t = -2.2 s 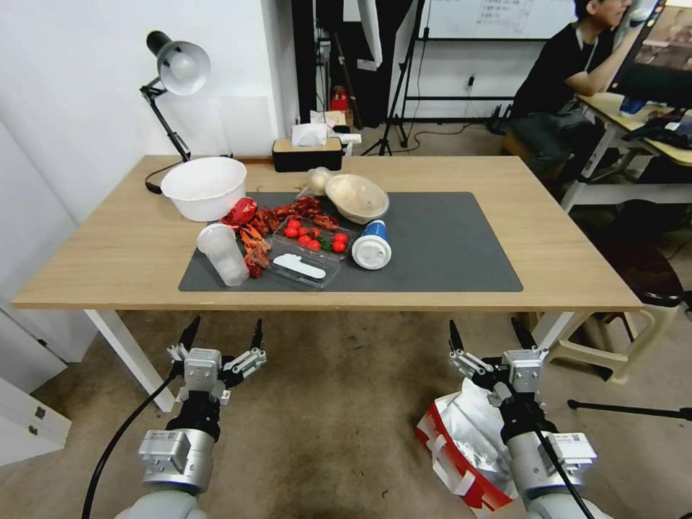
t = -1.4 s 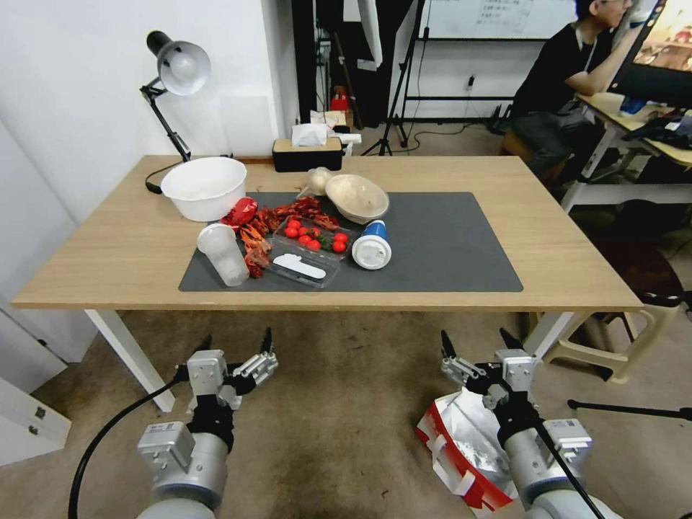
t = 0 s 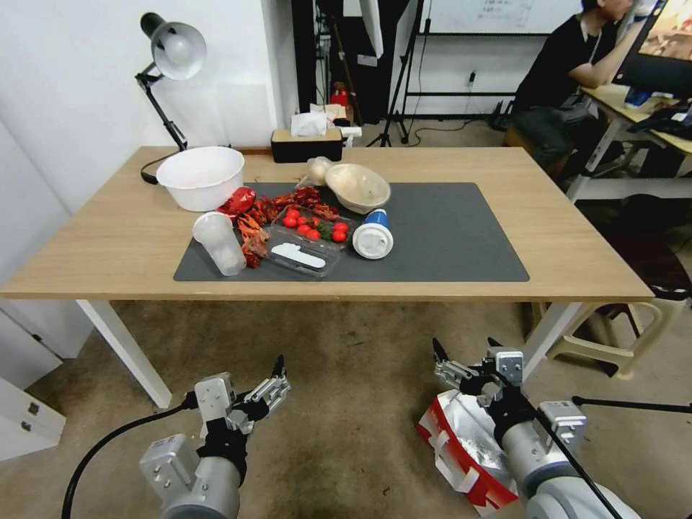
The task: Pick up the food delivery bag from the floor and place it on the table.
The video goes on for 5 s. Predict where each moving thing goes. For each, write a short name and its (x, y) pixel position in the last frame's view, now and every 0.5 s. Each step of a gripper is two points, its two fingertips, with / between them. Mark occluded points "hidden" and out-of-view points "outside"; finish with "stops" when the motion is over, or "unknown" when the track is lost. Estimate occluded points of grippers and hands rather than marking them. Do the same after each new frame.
red and white food delivery bag: (484, 444) (486, 442) (488, 440) (491, 437) (494, 434) (497, 431) (500, 429) (503, 426) (505, 424) (508, 422) (511, 420)

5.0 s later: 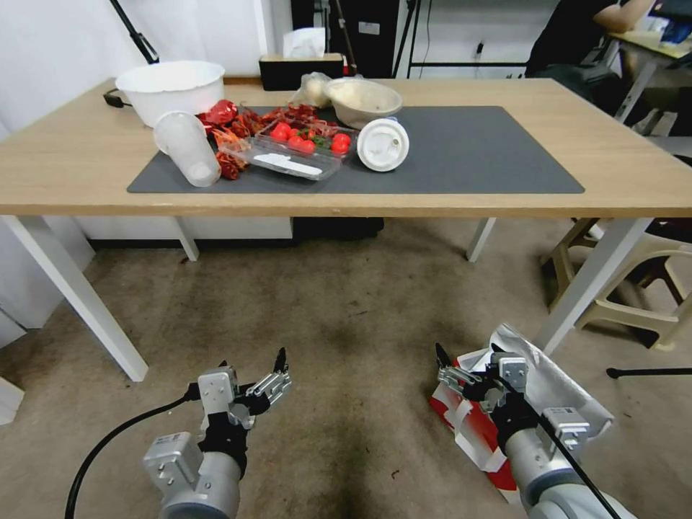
red and white food delivery bag: (511, 420) (516, 416) (520, 412) (525, 408) (529, 404) (532, 400) stops
robot's left gripper: (229, 363)/(285, 349) (227, 360)/(284, 348) (228, 361)/(284, 349) (229, 362)/(285, 351) (226, 358)/(283, 350) (229, 358)/(285, 351) (230, 358)/(286, 351) (231, 359)/(287, 352) (231, 359)/(287, 352) (233, 350)/(290, 347) (237, 350)/(294, 350)
robot's right gripper: (493, 345)/(439, 345) (493, 345)/(439, 345) (494, 347)/(440, 346) (495, 347)/(441, 347) (494, 347)/(440, 347) (494, 347)/(441, 347) (494, 347)/(441, 347) (495, 346)/(441, 346) (495, 346)/(441, 346) (505, 328)/(451, 335) (539, 291)/(496, 308)

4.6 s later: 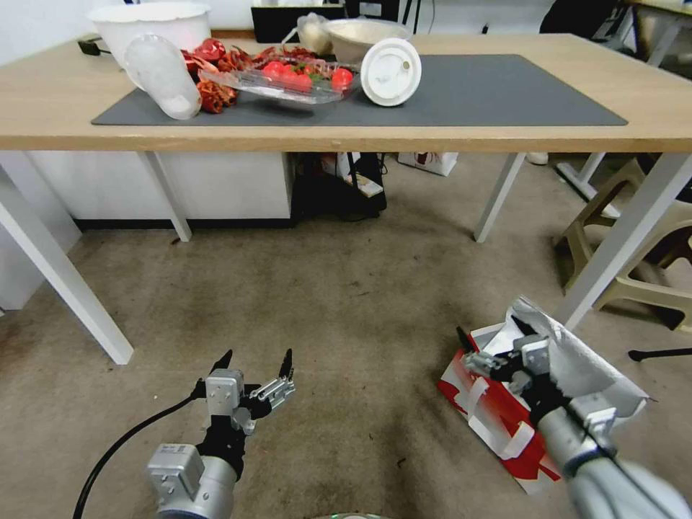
red and white food delivery bag: (535, 398) (535, 398) (535, 398) (535, 398) (534, 398) (533, 398) (517, 388) (479, 391) (465, 409) (458, 430) (455, 441)
robot's left gripper: (235, 352)/(292, 350) (236, 350)/(294, 350) (239, 351)/(295, 351) (237, 354)/(293, 355) (237, 357)/(293, 357) (233, 358)/(289, 357) (231, 355)/(288, 354) (217, 352)/(274, 345) (212, 354)/(270, 346) (206, 357)/(266, 346) (205, 359)/(265, 347)
robot's right gripper: (512, 318)/(460, 330) (543, 291)/(501, 309) (555, 289)/(520, 311) (538, 294)/(508, 318) (530, 307)/(509, 325) (519, 315)/(515, 318) (497, 306)/(496, 306) (459, 306)/(459, 306) (445, 312)/(445, 312) (462, 336)/(462, 336) (464, 340)/(465, 340)

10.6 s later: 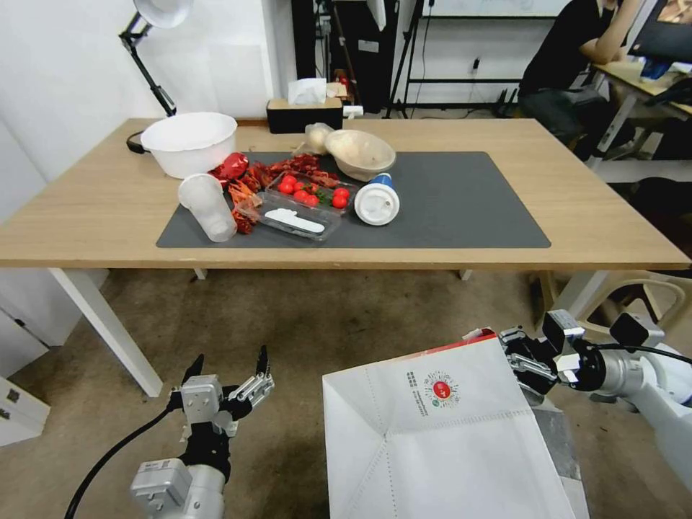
red and white food delivery bag: (452, 448) (451, 449) (450, 449) (450, 450) (449, 449) (448, 448) (447, 448) (444, 445) (457, 424) (512, 311) (535, 233)
robot's left gripper: (207, 356)/(266, 347) (206, 356)/(266, 347) (205, 356)/(266, 347) (205, 356)/(265, 348) (204, 355)/(265, 346) (204, 355)/(265, 346) (200, 355)/(262, 346) (199, 354)/(261, 345) (200, 356)/(261, 346) (195, 352)/(257, 342) (190, 353)/(253, 342)
robot's right gripper: (459, 351)/(459, 352) (458, 353)/(458, 354) (458, 354)/(458, 354) (458, 355)/(458, 355) (458, 354)/(458, 354) (458, 352)/(458, 353) (457, 353)/(457, 353) (456, 350)/(456, 351) (475, 327)/(475, 327) (557, 189)/(557, 189) (615, 81)/(615, 81)

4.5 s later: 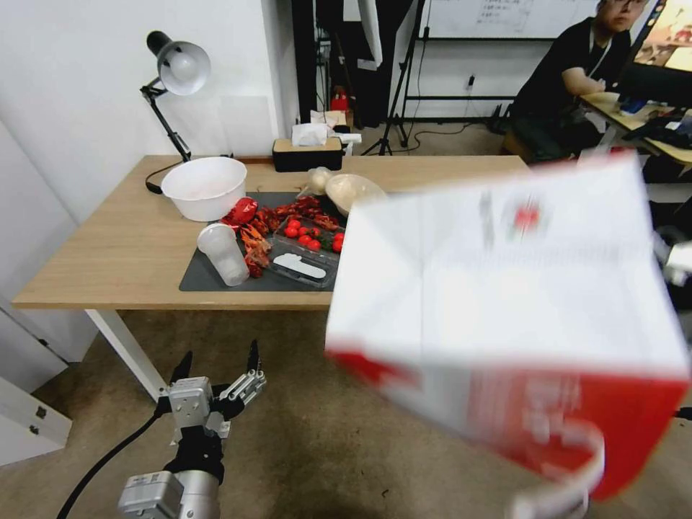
red and white food delivery bag: (512, 311) (535, 233) (544, 195) (531, 196) (526, 196) (523, 190) (509, 190) (500, 191) stops
robot's right gripper: (557, 189)/(557, 189) (615, 81)/(615, 81) (607, 112)/(607, 112) (592, 129)/(592, 129) (596, 131)/(596, 131) (600, 125)/(594, 120) (610, 127)/(584, 112) (610, 134)/(570, 122) (582, 148)/(529, 154) (566, 200)/(503, 216) (558, 289)/(492, 293)

